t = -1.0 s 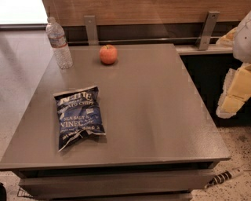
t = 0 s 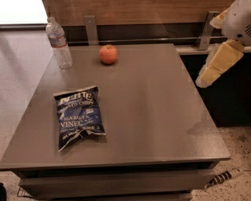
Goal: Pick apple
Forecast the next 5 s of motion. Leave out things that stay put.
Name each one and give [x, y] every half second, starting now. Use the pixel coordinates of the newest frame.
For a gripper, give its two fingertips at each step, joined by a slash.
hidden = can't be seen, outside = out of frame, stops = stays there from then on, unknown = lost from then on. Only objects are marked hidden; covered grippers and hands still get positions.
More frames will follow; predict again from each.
robot gripper: [201, 85]/[198, 80] [182, 66]/[180, 62] [160, 46]/[158, 42] [156, 44]/[155, 39] [150, 45]/[149, 40] [128, 53]/[128, 49] [115, 58]/[116, 53] [108, 60]/[110, 54] [100, 65]/[105, 57] [95, 68]/[102, 58] [92, 64]/[102, 53]

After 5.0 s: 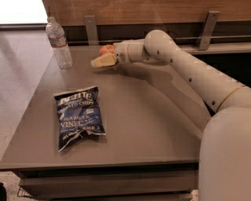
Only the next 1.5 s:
robot gripper: [92, 64]/[102, 53] [94, 60]/[100, 52] [95, 58]/[100, 51] [95, 58]/[100, 50]

